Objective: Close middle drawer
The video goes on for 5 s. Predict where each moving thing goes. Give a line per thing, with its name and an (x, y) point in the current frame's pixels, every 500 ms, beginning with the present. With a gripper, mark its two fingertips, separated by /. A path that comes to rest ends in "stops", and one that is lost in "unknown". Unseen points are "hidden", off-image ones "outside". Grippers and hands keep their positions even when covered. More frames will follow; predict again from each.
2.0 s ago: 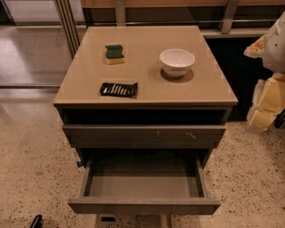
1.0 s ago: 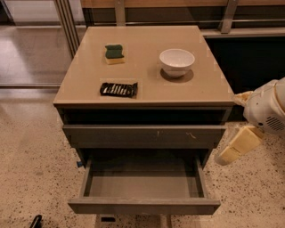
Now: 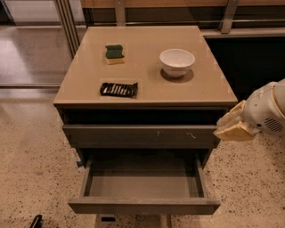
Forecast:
grey wooden drawer: (144, 183) (144, 183) (144, 183) (144, 183) (144, 183) (144, 183) (144, 183) (144, 183) (144, 183) (144, 182) (144, 176)
robot gripper: (218, 123)/(215, 133) (214, 139)/(212, 147) (211, 154)/(209, 160) (206, 168)/(205, 173) (199, 179)/(199, 182) (201, 186)/(201, 189) (203, 194)/(203, 196) (201, 200)/(201, 203) (199, 206)/(199, 209) (196, 205)/(196, 208) (191, 196)/(191, 199)

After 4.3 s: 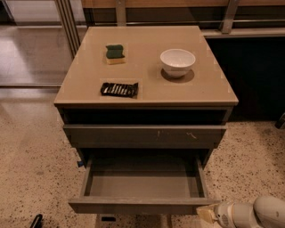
grey wooden drawer: (144, 183) (144, 178) (144, 173) (144, 168) (144, 165) (144, 163) stops
robot gripper: (197, 208)/(197, 211) (192, 199)/(192, 202) (186, 189)/(186, 191) (182, 179)/(182, 182) (180, 173)/(180, 176) (179, 169)/(179, 172) (180, 168)/(180, 171) (180, 168)/(180, 171) (181, 173)/(181, 175) (185, 181)/(185, 184) (191, 193)/(191, 195)

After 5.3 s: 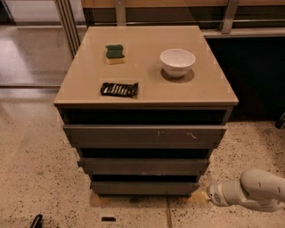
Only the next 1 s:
robot gripper: (192, 193)/(192, 196) (193, 191)/(190, 198) (194, 186)/(184, 206)

